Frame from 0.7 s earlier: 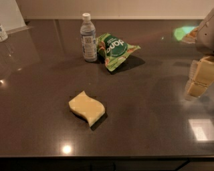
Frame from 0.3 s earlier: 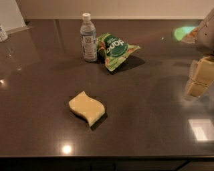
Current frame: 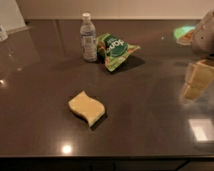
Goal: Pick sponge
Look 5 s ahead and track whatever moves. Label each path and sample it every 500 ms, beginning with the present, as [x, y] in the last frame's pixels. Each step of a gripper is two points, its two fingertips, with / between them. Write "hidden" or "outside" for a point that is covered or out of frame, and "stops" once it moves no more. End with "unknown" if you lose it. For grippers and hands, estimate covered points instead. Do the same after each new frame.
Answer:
yellow sponge: [87, 109] [87, 109] [87, 109] [87, 109] [87, 109] [87, 109] [87, 108] [87, 101] [89, 90] [91, 75] [88, 55]
robot gripper: [184, 102]/[178, 42] [159, 111]/[153, 54] [135, 119]/[133, 63] [115, 125]/[116, 70] [101, 129]/[103, 76] [95, 133]/[98, 81] [91, 128]/[93, 88] [92, 116]/[94, 90] [94, 104]/[96, 84] [97, 89]/[99, 70] [98, 71]/[99, 49]

